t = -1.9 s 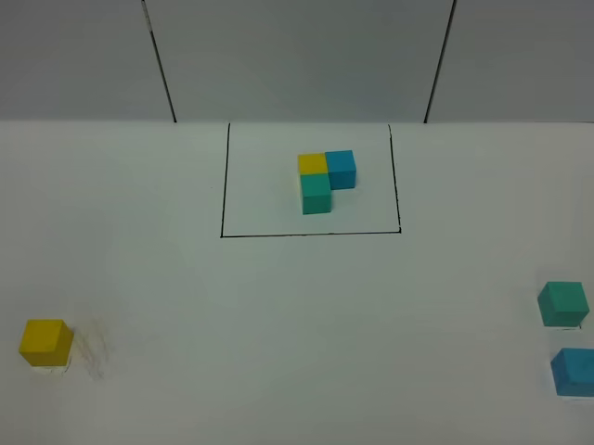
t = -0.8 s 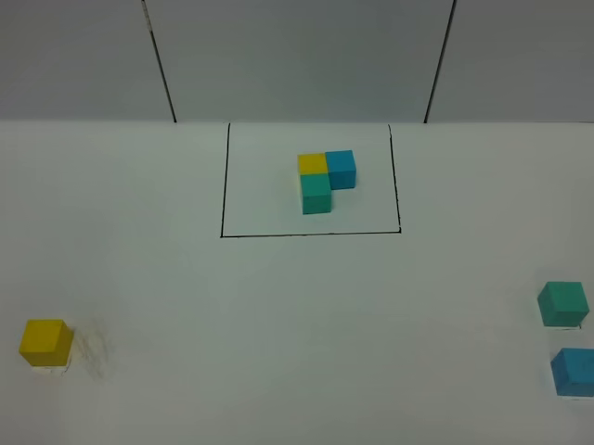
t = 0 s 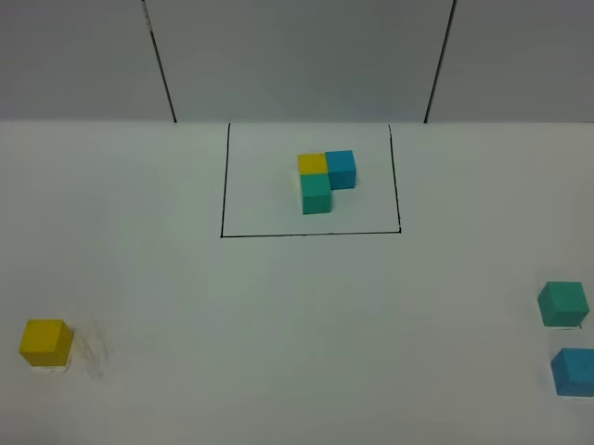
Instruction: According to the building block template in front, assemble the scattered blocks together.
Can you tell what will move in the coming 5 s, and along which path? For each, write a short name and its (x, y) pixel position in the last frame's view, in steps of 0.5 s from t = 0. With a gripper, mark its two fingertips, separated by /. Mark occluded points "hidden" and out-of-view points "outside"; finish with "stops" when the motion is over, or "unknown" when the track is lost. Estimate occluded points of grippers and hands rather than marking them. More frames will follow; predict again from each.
yellow cube: (46, 342) (46, 342) (46, 342) (46, 342) (46, 342) (48, 339) (49, 336) (67, 321) (152, 255) (239, 240) (278, 264)
left gripper: outside outside outside outside (63, 332)/(7, 332) (64, 333)/(14, 333) (66, 333)/(21, 335) (82, 321)/(44, 321) (161, 258)/(134, 246) (245, 253)/(232, 227) (284, 279)/(278, 249)

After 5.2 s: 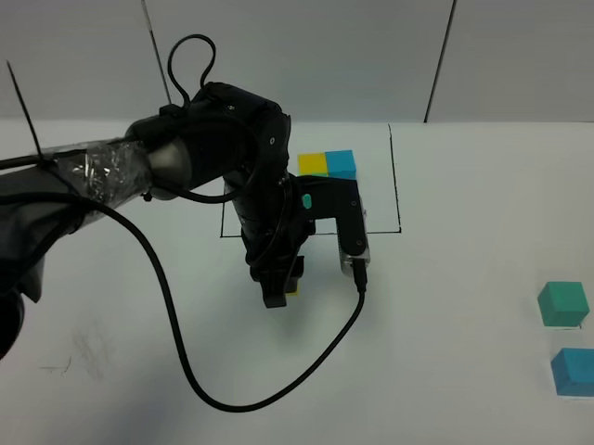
yellow cube: (282, 273) (289, 285) (291, 292) stops
left gripper: (288, 288)/(283, 259) (295, 301)/(291, 271) (296, 309)/(291, 279) (299, 305)/(294, 276) (300, 309)/(295, 279) (279, 264)/(282, 236) (258, 219)/(269, 193) outside outside outside outside

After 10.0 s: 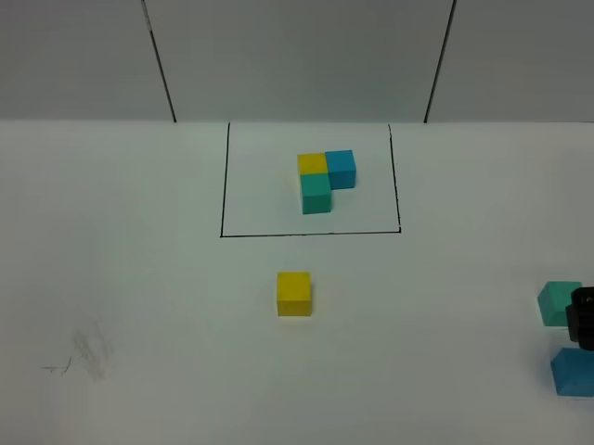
blue cube: (576, 372) (576, 372) (576, 372) (576, 372) (572, 372) (571, 366) (500, 313) (415, 293) (358, 275) (347, 276) (340, 281)
right gripper: (575, 337)/(592, 337) (562, 355)/(592, 354) (550, 364)/(592, 362) (541, 373)/(592, 369) (555, 374)/(592, 367) (554, 367)/(585, 360) (490, 326)/(510, 300) (409, 312)/(420, 281) (355, 293)/(357, 263) (345, 295)/(346, 265) (340, 299)/(339, 269)

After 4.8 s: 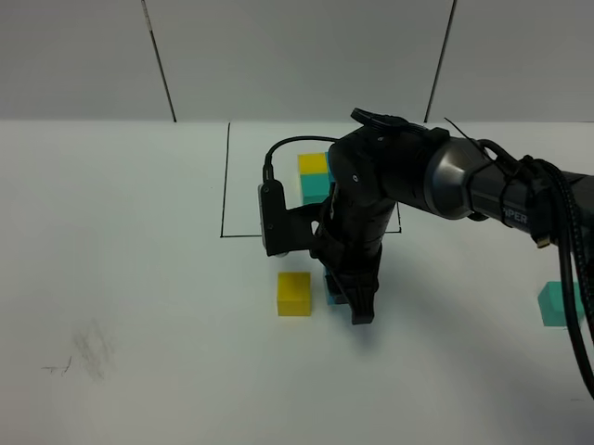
blue cube: (343, 282) (335, 279) (329, 281) (329, 292) stops
right gripper: (343, 300)/(342, 270) (334, 297)/(334, 267) (328, 299)/(328, 269) (328, 310)/(328, 280) (328, 313)/(328, 282) (329, 311)/(329, 280) (329, 312)/(330, 280) (331, 312)/(331, 274) (342, 289)/(327, 258) (385, 270)/(374, 249) (454, 266)/(471, 251)

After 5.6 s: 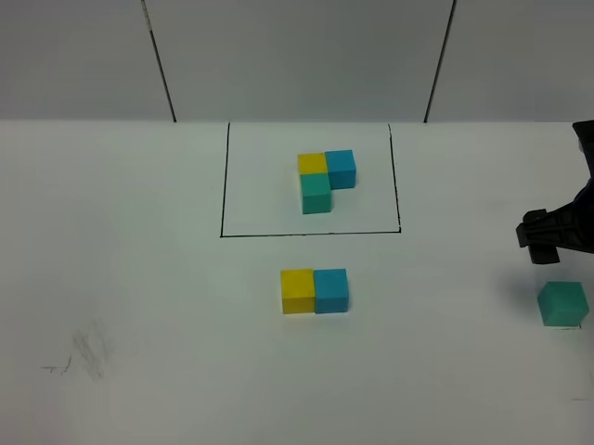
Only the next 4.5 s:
green cube: (563, 304) (563, 304) (563, 304) (563, 304) (563, 304) (562, 304) (571, 294) (564, 282) (486, 312) (395, 351)
right gripper: (542, 261)/(592, 254) (535, 277)/(592, 270) (528, 294)/(591, 285) (528, 306)/(590, 297) (536, 310)/(587, 301) (544, 308)/(583, 300) (554, 298)/(591, 289) (548, 286)/(586, 279) (466, 320)/(508, 313) (371, 363)/(416, 358)

